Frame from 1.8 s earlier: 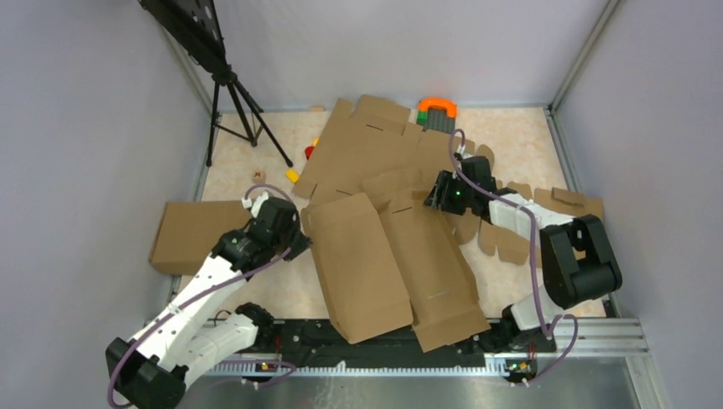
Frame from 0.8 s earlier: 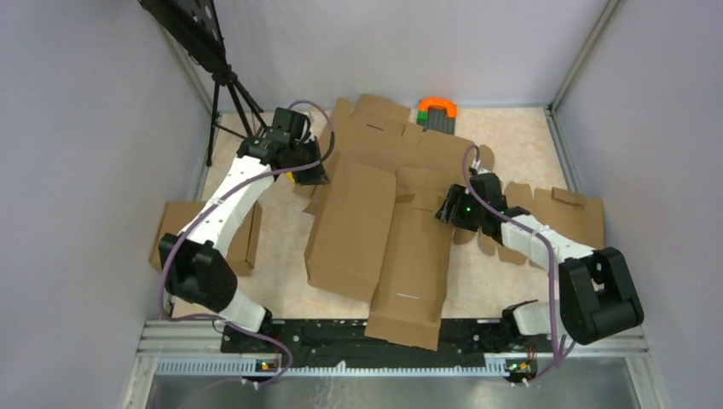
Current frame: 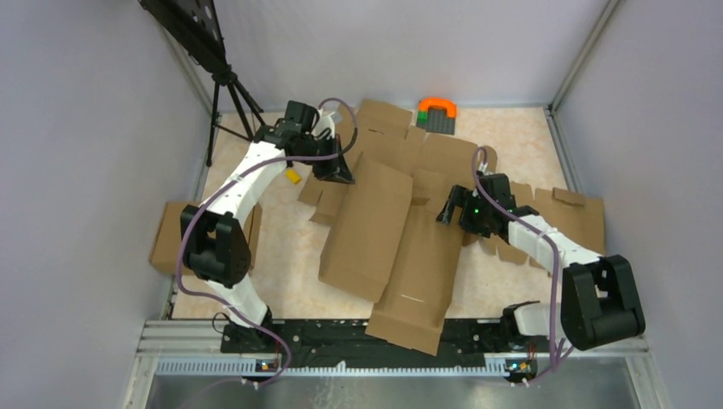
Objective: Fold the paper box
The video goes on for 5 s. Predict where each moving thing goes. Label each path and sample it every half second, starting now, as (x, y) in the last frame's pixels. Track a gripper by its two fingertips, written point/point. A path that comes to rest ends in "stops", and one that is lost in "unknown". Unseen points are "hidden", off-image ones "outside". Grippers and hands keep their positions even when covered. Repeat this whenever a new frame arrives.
brown cardboard box blank: (391, 251) (399, 253) (394, 249) (402, 249) (406, 247) (406, 245) (402, 244) (403, 244) (410, 243) stops
robot's left gripper: (355, 182)/(355, 182) (356, 181)/(356, 181) (357, 173)/(357, 173) (358, 171)/(358, 171) (357, 170)/(357, 170) (349, 164)/(349, 164) (363, 171)/(363, 171) stops
robot's right gripper: (438, 219)/(464, 228) (447, 217)/(475, 227) (444, 224)/(470, 233) (451, 224)/(480, 235) (460, 220)/(490, 230) (466, 222)/(497, 233) (466, 224)/(477, 227) (460, 225)/(473, 229) (456, 215)/(485, 225) (466, 203)/(489, 226) (479, 192)/(490, 222)

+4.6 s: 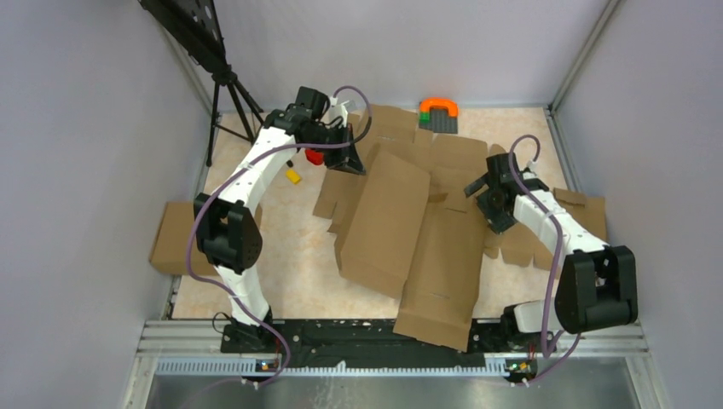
robot's right gripper: (471, 197)/(490, 224) (482, 193)/(491, 223) (488, 202)/(492, 224) (489, 210)/(491, 216) (486, 212)/(488, 214) (480, 217)/(487, 221) (476, 220)/(478, 221) (461, 217)/(483, 225) (462, 212)/(491, 222) (465, 196)/(488, 215) (469, 189)/(485, 210)

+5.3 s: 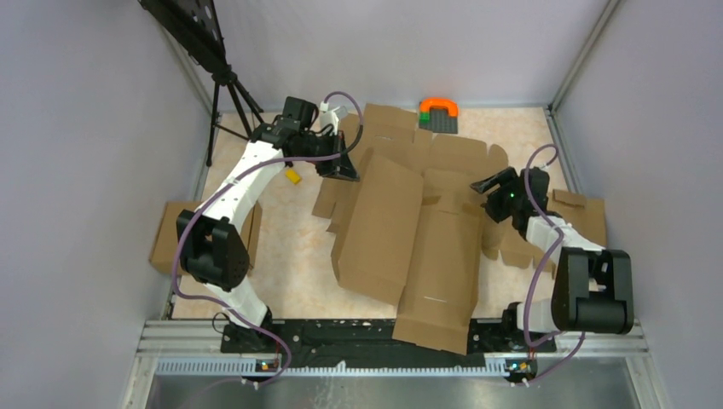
robot's right gripper: (473, 186)/(482, 203) (479, 189)/(479, 189) (480, 182)/(481, 184) (483, 178)/(490, 190) (476, 175)/(484, 187) (467, 182)/(472, 191) (479, 145)/(497, 156) (446, 160)/(461, 157) (443, 179)/(455, 172) (451, 180)/(451, 180) (449, 184)/(449, 184)

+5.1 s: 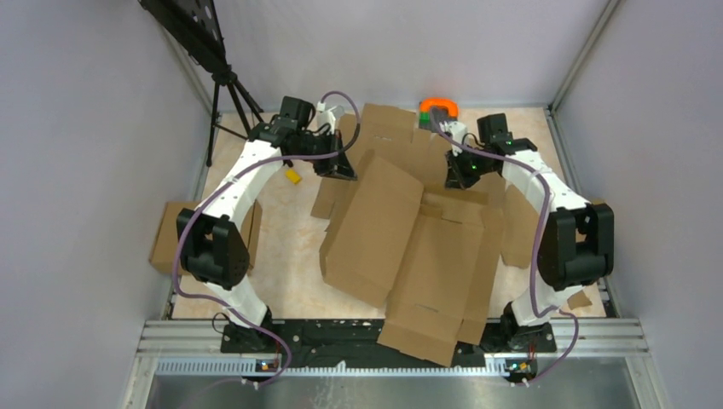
brown cardboard box blank: (409, 258) (396, 252) (384, 249) (380, 252) (380, 256) (381, 259) (382, 262) (383, 265) (387, 267) (394, 266) (396, 265)
robot's left gripper: (357, 177)/(357, 177) (343, 169)/(343, 169) (331, 158)/(331, 158) (326, 170)/(326, 170) (323, 174)/(325, 173) (308, 195)/(323, 189) (316, 199)/(328, 195) (320, 199)/(330, 195) (320, 199)/(330, 195) (331, 195)/(331, 195) (332, 189)/(332, 189)
robot's right gripper: (445, 186)/(445, 186) (428, 180)/(428, 180) (416, 182)/(416, 182) (408, 195)/(408, 195) (410, 199)/(410, 199) (410, 199)/(410, 199) (410, 198)/(410, 198) (406, 212)/(406, 212) (406, 211)/(408, 209) (419, 167)/(440, 157) (427, 187)/(440, 175)

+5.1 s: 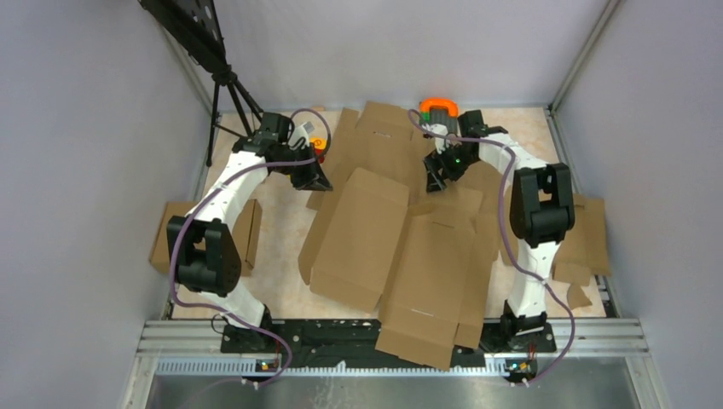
brown cardboard box blank: (396, 264) (392, 263) (381, 259) (380, 261) (374, 268) (365, 286) (371, 262) (372, 230) (373, 227) (359, 236) (343, 240)
flat die-cut cardboard sheet: (404, 180) (404, 180) (403, 180) (403, 180) (401, 183) (402, 196) (402, 197) (402, 197) (402, 197) (400, 198) (397, 200)
robot's left gripper: (332, 188)/(332, 188) (332, 184)/(332, 184) (325, 175)/(325, 175) (323, 181)/(323, 181) (320, 185)/(320, 185) (319, 187)/(321, 185) (320, 168)/(320, 168) (314, 156)/(324, 150) (308, 165)/(321, 158) (287, 195)/(291, 192) (262, 198)/(268, 194)
robot's right gripper: (428, 191)/(441, 179) (430, 187)/(430, 187) (411, 188)/(411, 188) (405, 194)/(405, 194) (402, 203)/(402, 203) (404, 215)/(404, 215) (401, 179)/(401, 179) (403, 159)/(403, 159) (403, 167)/(403, 167) (382, 173)/(382, 173) (353, 171)/(353, 171)

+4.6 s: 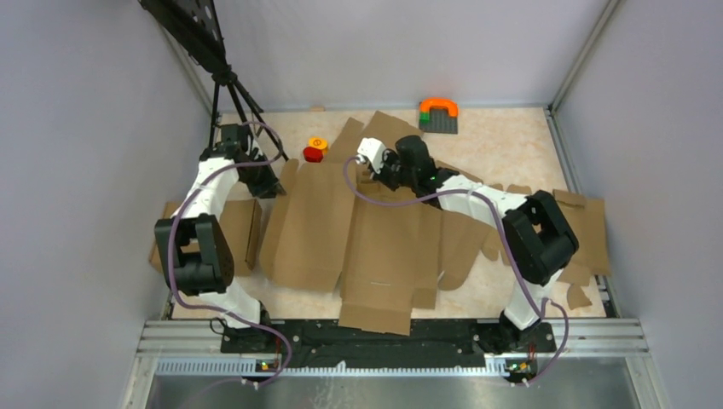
brown cardboard box blank: (354, 238) (339, 240) (328, 242) (327, 242) (327, 243) (326, 242) (324, 236) (322, 232) stops
robot's left gripper: (281, 195)/(284, 193) (253, 203)/(268, 194) (229, 202)/(258, 188) (257, 169)/(280, 158) (320, 177)/(328, 164) (337, 173)/(340, 168) (339, 170)/(339, 170) (338, 171)/(338, 171) (330, 172)/(330, 172) stops
robot's right gripper: (374, 173)/(374, 173) (352, 172)/(352, 172) (348, 175)/(348, 175) (349, 176)/(349, 176) (348, 175)/(348, 175) (348, 175)/(348, 175) (348, 179)/(351, 170) (366, 175)/(382, 156) (405, 195)/(424, 192) (417, 183)/(434, 193) (404, 178)/(412, 192)

